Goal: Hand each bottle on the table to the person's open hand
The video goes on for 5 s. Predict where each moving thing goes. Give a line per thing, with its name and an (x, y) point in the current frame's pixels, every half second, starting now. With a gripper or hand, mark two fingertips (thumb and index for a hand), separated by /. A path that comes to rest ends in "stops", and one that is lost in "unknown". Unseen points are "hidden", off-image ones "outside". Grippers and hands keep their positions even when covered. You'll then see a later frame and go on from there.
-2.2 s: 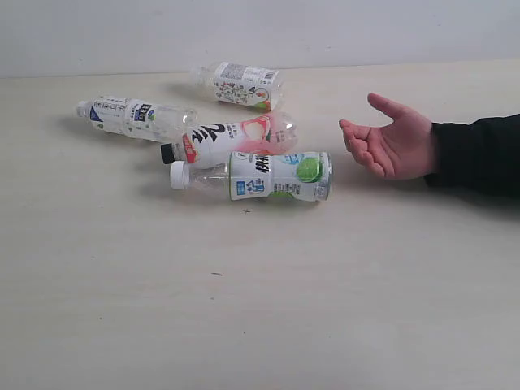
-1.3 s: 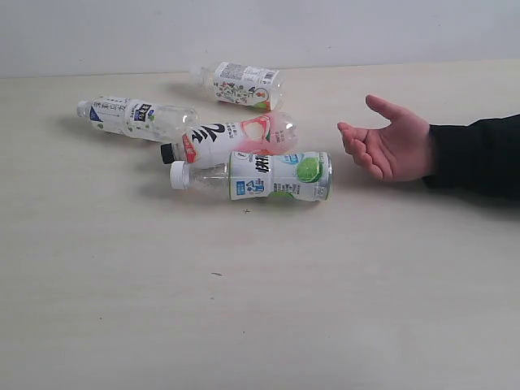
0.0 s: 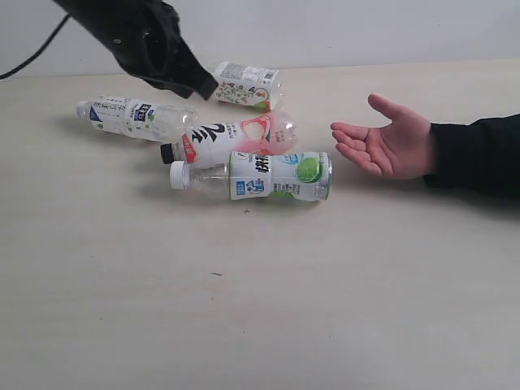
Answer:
clear bottle with lime label: (255, 176) (255, 176) (255, 176) (255, 176) (258, 169) (262, 156) (266, 143) (322, 118) (373, 85) (403, 85) (403, 106)
robot's left gripper: (202, 93)/(202, 93) (250, 136)/(251, 137) (258, 123)/(253, 175) (261, 145)/(257, 195) (260, 167)/(256, 215) (255, 185)/(250, 222) (259, 151)/(281, 185) (315, 161)/(353, 181) (340, 99)/(392, 119) (414, 104)/(479, 89) (403, 137)/(458, 118)

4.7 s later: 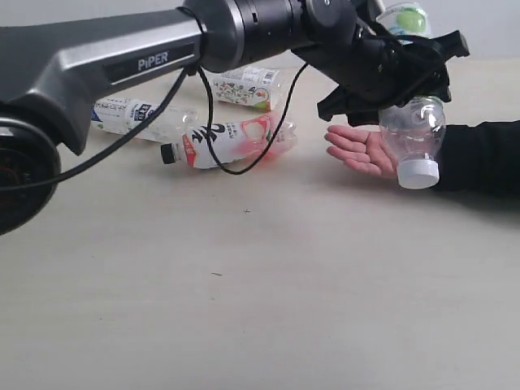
clear bottle with lime label: (410, 94) (398, 114) (388, 114) (387, 118) (386, 121) (388, 124) (389, 123) (395, 114) (410, 106) hidden hidden
person's hand: (370, 104)/(327, 128) (370, 104)/(328, 130) (370, 104)/(329, 131) (371, 104)/(330, 131) (372, 104)/(328, 132) (374, 104)/(327, 130) (382, 101)/(330, 124) (398, 94)/(345, 114) (415, 87)/(374, 96) outside outside
robot's left gripper: (411, 124)/(471, 102) (402, 140)/(455, 121) (393, 139)/(444, 122) (391, 145)/(441, 127) (386, 147)/(447, 125) (380, 151)/(445, 128) (374, 130)/(443, 107) (370, 96)/(448, 80) (372, 71)/(379, 72) (264, 74)/(265, 74) (117, 128)/(117, 128)

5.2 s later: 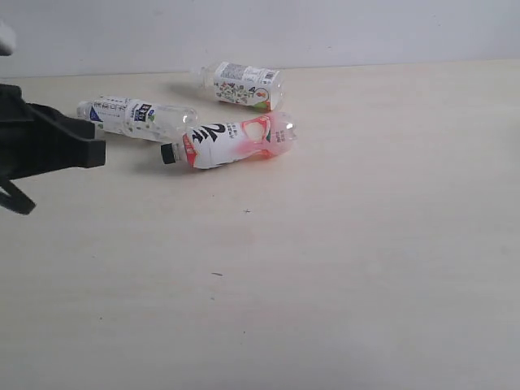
clear bottle with white and blue label: (138, 119) (138, 119) (138, 119) (138, 119) (138, 119) (138, 119) (138, 119) (138, 119) (139, 116) (162, 88) (184, 59)
person's hand: outside outside (477, 76)/(430, 111) (373, 88)/(351, 116) (367, 95)/(338, 120) (362, 101)/(328, 124) (362, 101)/(328, 125) (361, 101)/(327, 127) stops
robot's left gripper: (97, 132)/(98, 132) (38, 111)/(39, 111) (14, 103)/(15, 103) outside outside (116, 74)/(116, 75) (153, 85)/(128, 128) (161, 100)/(138, 142) (160, 101)/(145, 134) (152, 85)/(141, 120) (130, 23)/(156, 56)

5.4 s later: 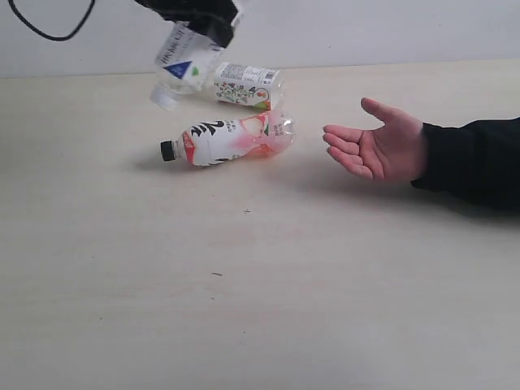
clear bottle with white and blue label: (202, 37) (295, 37) (338, 48) (368, 75) (370, 98) (366, 120) (366, 124) (377, 118) (409, 94) hidden hidden
person's hand: (362, 100)/(323, 128) (362, 100)/(321, 128) (363, 100)/(321, 127) (366, 98)/(324, 124) (367, 98)/(325, 124) (366, 98)/(326, 126) (366, 98)/(326, 127) (374, 94)/(332, 121) (400, 75)/(358, 90) outside outside
robot's left gripper: (203, 24)/(240, 45) (299, 42)/(348, 21) (338, 66)/(390, 36) (377, 90)/(431, 61) (369, 130)/(418, 106) (367, 140)/(416, 119) (366, 143)/(420, 121) (366, 150)/(429, 130) (340, 100)/(346, 101) (224, 82)/(225, 82) outside

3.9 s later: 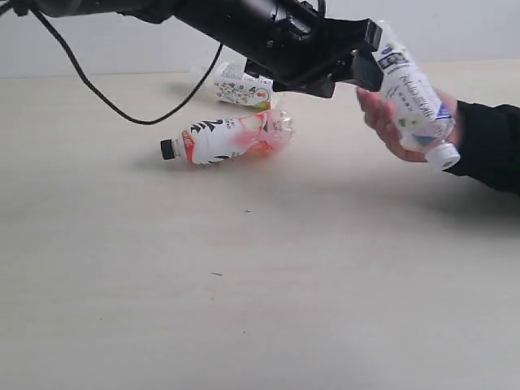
person's hand: (400, 75)/(358, 90) outside outside outside outside outside (381, 112)/(359, 126) (379, 109)/(340, 132) (379, 110)/(332, 140) (377, 115)/(332, 147) (378, 117)/(334, 149)
robot's left gripper: (346, 97)/(389, 96) (252, 103)/(253, 103) outside outside outside outside outside outside (217, 36)/(218, 36) (225, 79)/(226, 79) (222, 104)/(224, 110)

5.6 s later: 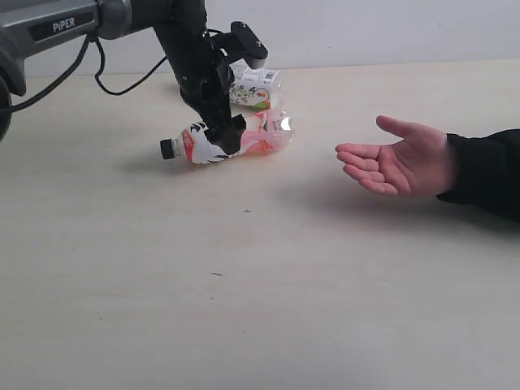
pink peach bottle with black cap: (230, 137) (230, 137) (230, 137) (267, 104) (309, 73) (385, 67) (353, 61) (378, 77) (397, 113) (390, 123) (391, 127)
robot's left gripper: (221, 105)/(241, 153) (224, 125)/(243, 172) (227, 133)/(240, 163) (242, 115)/(271, 134) (305, 102)/(342, 100) (386, 109)/(432, 90) (360, 86)/(417, 64) (387, 103)/(440, 71) (411, 146)/(461, 119) (402, 156)/(450, 131) (401, 161)/(456, 134)

